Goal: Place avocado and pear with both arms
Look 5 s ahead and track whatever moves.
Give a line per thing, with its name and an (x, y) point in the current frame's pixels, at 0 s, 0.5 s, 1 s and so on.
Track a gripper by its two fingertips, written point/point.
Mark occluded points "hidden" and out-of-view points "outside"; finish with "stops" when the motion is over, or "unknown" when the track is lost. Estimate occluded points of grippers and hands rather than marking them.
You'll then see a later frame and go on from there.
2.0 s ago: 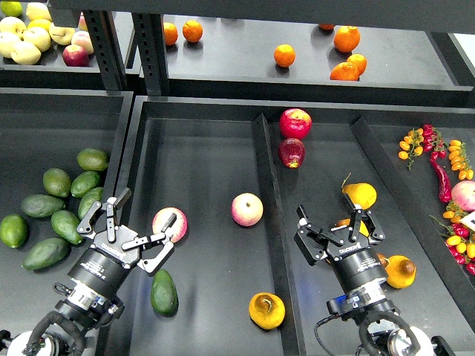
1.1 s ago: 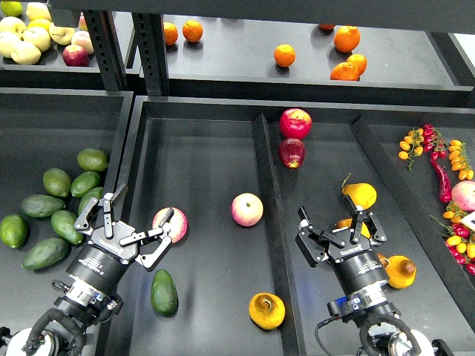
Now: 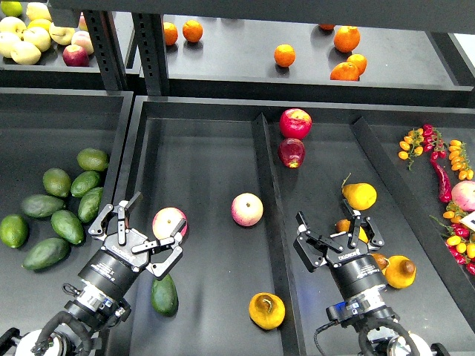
robot's left gripper: (149, 197)/(188, 223) (159, 200)/(196, 230) (193, 192)/(220, 234) (183, 183)/(191, 230) (185, 184)/(168, 224) (204, 199)/(170, 222) (209, 262)/(169, 272) (182, 299)/(142, 300) (191, 285)/(152, 286) (183, 283)/(144, 285) (185, 289)/(147, 292)
robot's right gripper: (340, 209)/(301, 218) (340, 210)/(301, 219) (340, 211)/(301, 220) (340, 211)/(301, 220) (333, 215)/(295, 225) (329, 175)/(291, 185) (358, 131)/(318, 137) (362, 124)/(322, 130) stops

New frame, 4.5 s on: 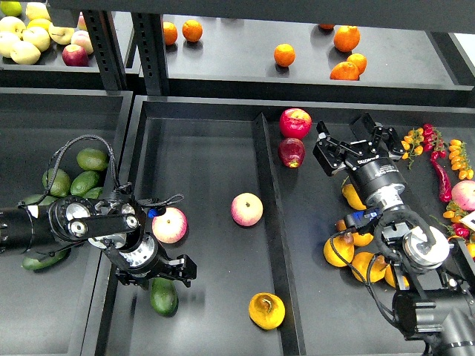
dark green avocado: (164, 293) (165, 294) (166, 294) (166, 294) (171, 293) (176, 275) (132, 209) (63, 180) (46, 201) (58, 218) (59, 222)
pink and yellow apple: (170, 225) (170, 225) (170, 225) (170, 225) (170, 225) (169, 224) (153, 209) (155, 211) (149, 210) (150, 212) (154, 213)
robot's left gripper: (183, 283)/(144, 285) (186, 289)/(147, 292) (180, 289)/(142, 293) (180, 296)/(143, 301) (181, 295)/(161, 298) (178, 285)/(171, 287) (161, 211)/(154, 215) (79, 177)/(73, 184) (41, 202)/(35, 210) (60, 217)/(52, 226) (65, 219)/(47, 238)
robot's right gripper: (362, 125)/(322, 130) (362, 126)/(321, 131) (362, 127)/(322, 133) (362, 129)/(322, 134) (362, 130)/(322, 136) (362, 134)/(322, 139) (361, 136)/(321, 141) (359, 140)/(320, 146) (358, 147)/(319, 153) (358, 152)/(318, 157) (358, 152)/(318, 158)

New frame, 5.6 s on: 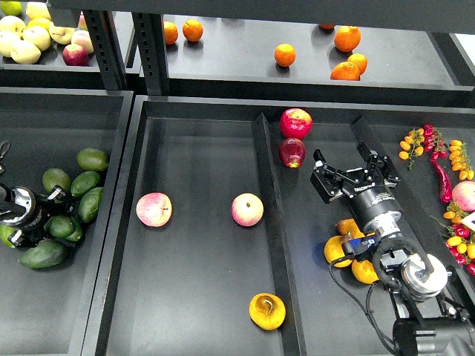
dark green avocado: (58, 225) (82, 247) (82, 247) (82, 247) (82, 247) hidden hidden hidden hidden hidden hidden
yellow pear: (266, 311) (266, 311) (266, 311) (266, 311) (266, 311) (266, 311) (266, 311) (266, 311) (266, 311) (266, 310) (262, 286)
robot's left gripper: (71, 203)/(44, 233) (96, 121)/(86, 159) (129, 77)/(152, 117) (145, 125)/(177, 157) (133, 155)/(167, 184) (133, 151)/(168, 181) (131, 160)/(166, 190) stops
robot's right gripper: (358, 156)/(319, 161) (351, 166)/(313, 173) (320, 167)/(282, 184) (325, 215)/(300, 251) (319, 270)/(318, 314) (294, 281)/(291, 326) (281, 286)/(277, 330) (277, 292)/(273, 325) (271, 297)/(269, 313) (269, 302)/(269, 305) (269, 282)/(269, 284)

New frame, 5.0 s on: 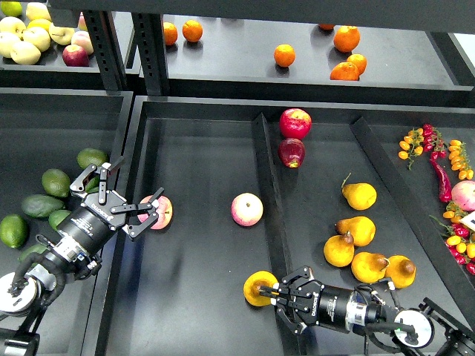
yellow pear: (261, 289) (277, 241) (331, 254) (347, 298) stops
robot's left gripper: (131, 163)/(166, 193) (131, 164)/(166, 194) (131, 165)/(166, 195) (133, 169)/(168, 199) (134, 173)/(168, 203) (134, 173)/(168, 203) (133, 180)/(167, 210) (133, 188)/(166, 218) (127, 215)/(161, 239) (107, 251)/(142, 266) (113, 174)/(152, 194)
robot's right gripper: (269, 283)/(269, 286) (284, 236)/(283, 239) (338, 241)/(337, 244) (358, 292)/(356, 295) (374, 288)/(361, 315) (390, 260)/(372, 298) (395, 182)/(363, 207) (344, 164)/(309, 179) (347, 190)/(311, 205) (339, 220)/(302, 232) (350, 179)/(309, 190)

